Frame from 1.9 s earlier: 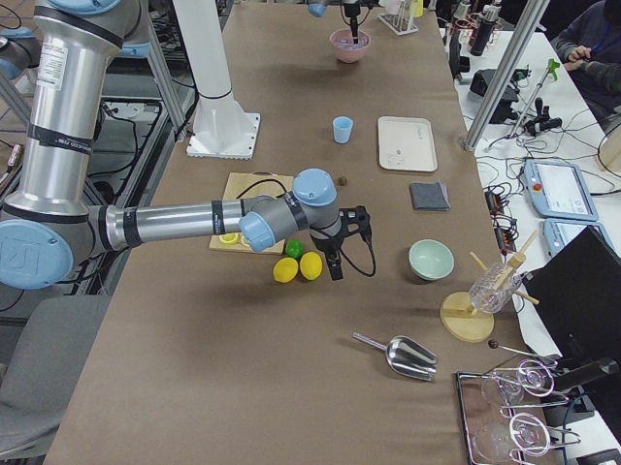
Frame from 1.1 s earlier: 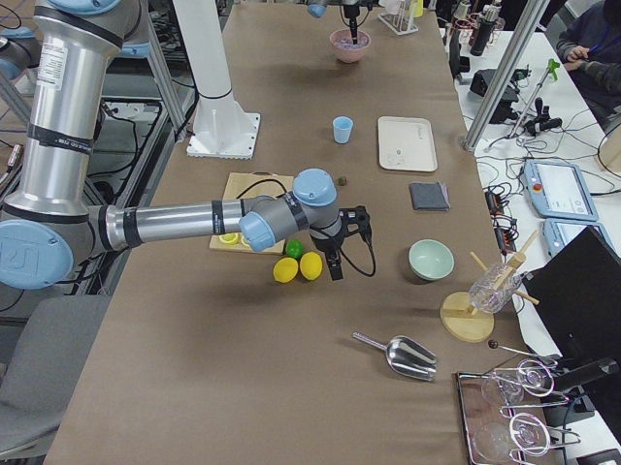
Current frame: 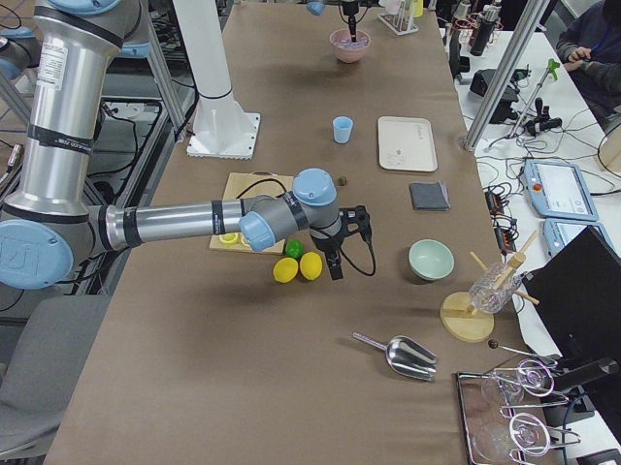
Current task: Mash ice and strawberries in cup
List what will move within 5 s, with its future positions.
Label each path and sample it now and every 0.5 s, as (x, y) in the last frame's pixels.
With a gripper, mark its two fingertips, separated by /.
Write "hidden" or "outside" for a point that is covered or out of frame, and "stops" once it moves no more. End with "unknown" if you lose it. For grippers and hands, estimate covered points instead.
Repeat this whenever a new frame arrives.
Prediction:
clear ice cube: (353, 43) (343, 41) (341, 42) (338, 43) (337, 45) (337, 45) (337, 45) (337, 45) (340, 43) (348, 39) (354, 53)
robot's left gripper: (354, 44)/(354, 45) (344, 38)/(343, 42) (342, 41)/(340, 46) (340, 44)/(338, 49) (339, 44)/(336, 49) (338, 46)/(335, 50) (338, 47)/(336, 50) (337, 47)/(336, 49) (338, 46)/(337, 48) (348, 40)/(347, 41) (364, 44)/(363, 46)

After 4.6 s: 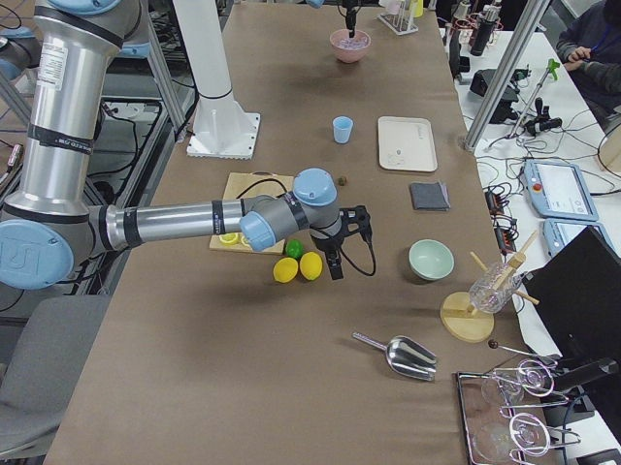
clear ice cube: (350, 38) (355, 58) (360, 78) (354, 96) (347, 112) (345, 117) hidden hidden hidden hidden hidden
robot's left gripper: (352, 39)/(351, 41) (366, 48)/(366, 50) (365, 76)/(365, 79) (357, 98)/(358, 101) (349, 111)/(350, 114) (344, 112)/(347, 116) (340, 100)/(343, 110) (346, 64)/(344, 76) (364, 26)/(359, 38) outside/(353, 5) outside

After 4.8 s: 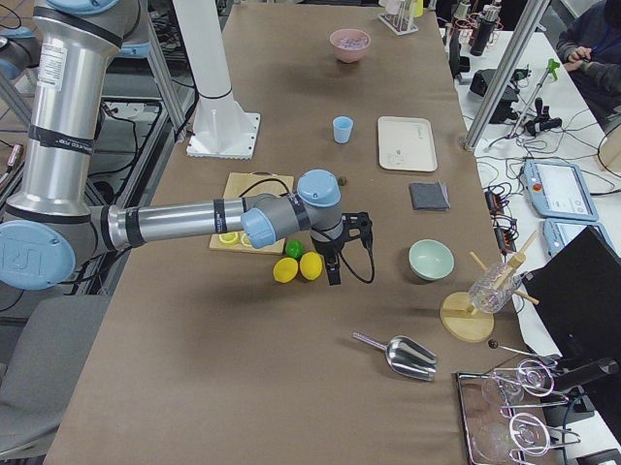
small strawberry: (342, 180) (342, 180) (342, 180) (342, 180) (342, 181) (342, 181) (343, 177) (344, 172) (345, 165) (346, 143) (347, 121)
robot's right gripper: (332, 254)/(336, 282) (341, 226)/(343, 253) (352, 171)/(356, 192) (346, 162)/(351, 180) (343, 162)/(347, 179) (343, 169)/(346, 186) (343, 174)/(345, 188) (343, 178)/(344, 186) (347, 161)/(349, 168) (353, 126)/(355, 132) (351, 104)/(353, 110)

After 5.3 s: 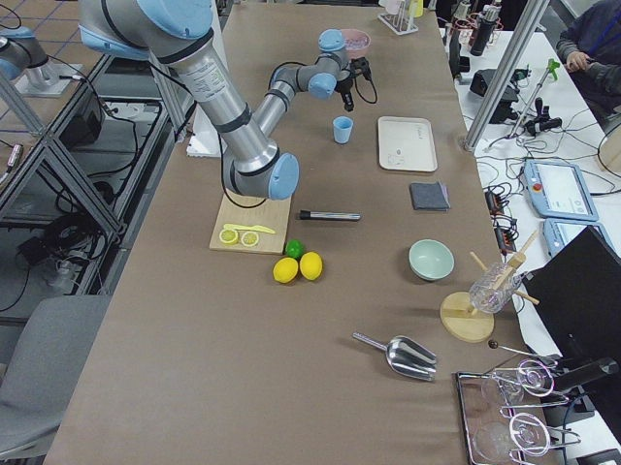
robot's right gripper: (348, 105)/(351, 112) (349, 113)/(351, 120) (344, 111)/(349, 125) (348, 120)/(353, 134) (354, 140)/(358, 157) (354, 167)/(357, 185) (352, 188)/(353, 206) (347, 199)/(346, 217) (346, 206)/(346, 224) (342, 207)/(342, 223) (339, 209)/(339, 223)

